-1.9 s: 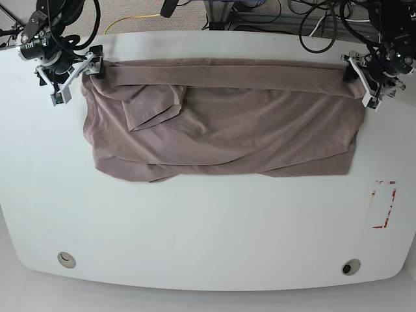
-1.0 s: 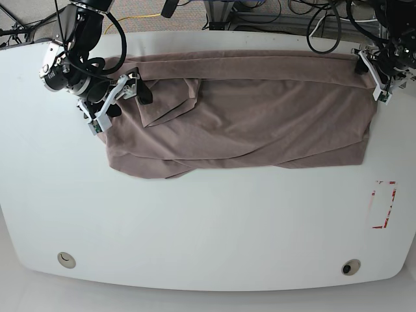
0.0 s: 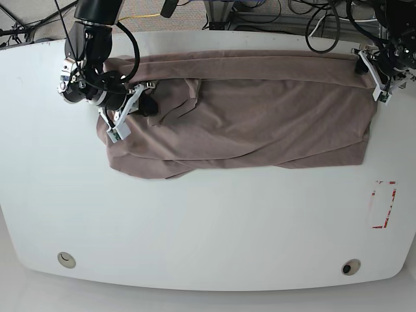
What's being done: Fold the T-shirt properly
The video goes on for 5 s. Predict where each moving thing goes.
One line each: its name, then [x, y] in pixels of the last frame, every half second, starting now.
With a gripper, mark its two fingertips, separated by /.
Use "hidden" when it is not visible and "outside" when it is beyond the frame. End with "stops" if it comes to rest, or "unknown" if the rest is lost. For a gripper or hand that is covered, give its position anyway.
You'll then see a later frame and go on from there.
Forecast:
robot's left gripper: [379, 80]/[359, 72] [379, 80]/[359, 72] [378, 80]/[358, 72] [378, 88]/[359, 79] [378, 94]/[359, 86] [378, 94]/[359, 85] [393, 109]/[372, 104] [403, 151]/[377, 151] [375, 166]/[351, 170] [362, 170]/[340, 176] [340, 170]/[339, 170]
robot's right gripper: [154, 115]/[154, 115] [153, 130]/[153, 130] [154, 144]/[153, 144] [136, 154]/[110, 162] [115, 176]/[98, 177] [131, 169]/[118, 168] [124, 166]/[123, 166] stops

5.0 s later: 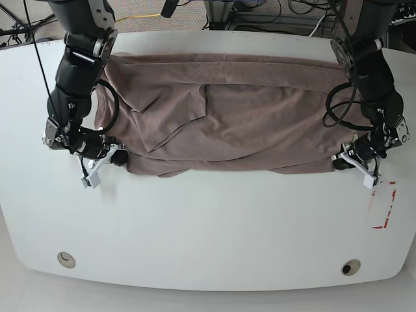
mauve T-shirt: [232, 114] [226, 120] [227, 129] [229, 122] [229, 112] [229, 106] [228, 106] [228, 106] [228, 104] [222, 106] [216, 109]
robot's left gripper: [340, 170]/[339, 170] [357, 172]/[356, 172] [364, 175]/[363, 175] [366, 163]/[365, 163] [374, 130]/[373, 130] [371, 100]/[365, 98] [383, 107]/[362, 100] [381, 100]/[360, 94] [379, 94]/[358, 88] stops
robot's right gripper: [123, 163]/[123, 163] [113, 182]/[112, 182] [103, 190]/[102, 190] [108, 169]/[107, 169] [109, 141]/[108, 142] [115, 116]/[109, 118] [117, 127]/[85, 136] [148, 153]/[120, 162] [162, 156]/[137, 162] [154, 167]/[154, 167] [128, 171]/[128, 171]

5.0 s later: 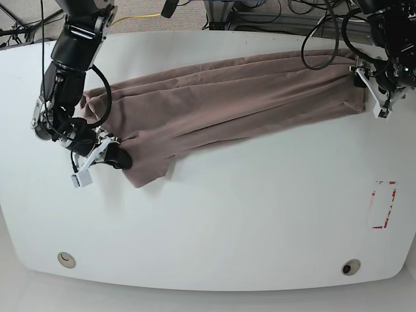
mauve T-shirt: [216, 109] [221, 102] [225, 97] [221, 95] [221, 97] [222, 100] [224, 103] [224, 109] stops
robot's left gripper: [378, 94]/[358, 89] [377, 94]/[357, 89] [373, 94]/[353, 88] [372, 95]/[352, 88] [384, 108]/[362, 99] [341, 94]/[320, 85] [354, 110]/[334, 103] [351, 119]/[332, 112] [382, 133]/[357, 131] [384, 117]/[358, 118] [364, 120]/[341, 118]
robot's right gripper: [128, 171]/[128, 171] [126, 162]/[126, 162] [118, 122]/[118, 122] [124, 99]/[108, 103] [125, 115]/[107, 123] [142, 109]/[136, 111] [117, 115]/[111, 116] stops

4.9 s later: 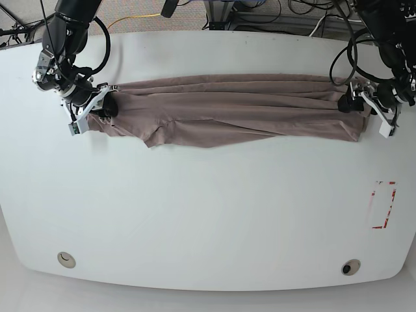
mauve T-shirt: [227, 109] [227, 107] [225, 106] [214, 108] [204, 109] stops
robot's left gripper: [367, 117]/[342, 115] [345, 118]/[343, 118] [342, 127]/[340, 126] [279, 136]/[276, 134] [249, 138]/[246, 135] [220, 138]/[202, 121] [297, 148]/[283, 142] [288, 135]/[284, 133] [226, 116]/[222, 112] [234, 134]/[230, 130] [276, 116]/[273, 112]
robot's right gripper: [114, 117]/[108, 117] [117, 117]/[111, 118] [119, 117]/[114, 118] [119, 117]/[114, 118] [120, 117]/[115, 118] [120, 117]/[115, 118] [121, 119]/[115, 120] [121, 119]/[115, 120] [121, 119]/[115, 120] [121, 119]/[115, 120] [122, 135]/[103, 139]

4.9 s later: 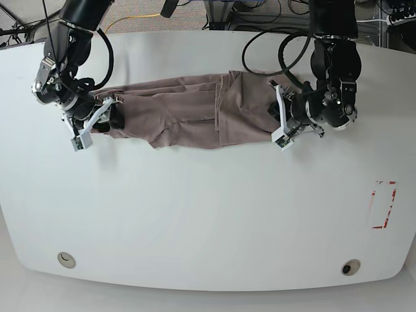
mauve T-shirt: [201, 110] [201, 109] [202, 108] [201, 108] [192, 114] [159, 134] [161, 140] [170, 139] [172, 139] [173, 144] [178, 147]
robot's left gripper: [272, 120]/[269, 117] [281, 111]/[278, 108] [283, 112]/[279, 109] [283, 112]/[279, 109] [271, 118]/[267, 114] [218, 138]/[215, 136] [200, 145]/[196, 144] [200, 145]/[196, 144] [200, 145]/[196, 144] [203, 151]/[194, 148] [225, 180]/[208, 175]
robot's right gripper: [120, 130]/[109, 132] [96, 149]/[73, 146] [91, 132]/[75, 124] [131, 120]/[112, 118] [118, 127]/[116, 127] [99, 150]/[96, 151] [131, 163]/[128, 165] [163, 154]/[160, 156] [199, 152]/[169, 166] [178, 153]/[145, 169] [159, 149]/[126, 165]

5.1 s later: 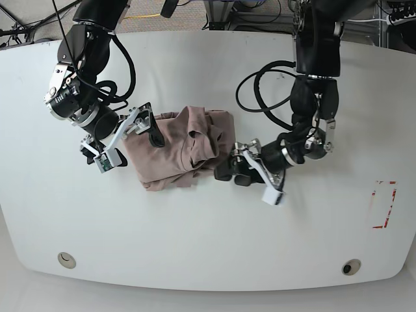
mauve T-shirt: [179, 147] [179, 148] [179, 148] [180, 149] [182, 149] [187, 147] [194, 145] [200, 143] [200, 143] [212, 142] [217, 143]
robot's left gripper: [237, 188]/[220, 183] [328, 185]/[310, 184] [327, 166]/[309, 163] [276, 158]/[258, 149] [205, 163]/[186, 148] [225, 155]/[207, 139] [247, 180]/[230, 167] [252, 203]/[234, 187] [230, 152]/[211, 135] [233, 133]/[215, 118] [241, 159]/[222, 142]
robot's right gripper: [160, 149]/[127, 165] [193, 134]/[183, 142] [229, 150]/[223, 154] [191, 172]/[184, 177] [150, 176]/[143, 179] [160, 163]/[154, 166] [177, 133]/[171, 137] [193, 147]/[186, 151] [164, 160]/[151, 164] [186, 137]/[180, 139] [183, 138]/[176, 140]

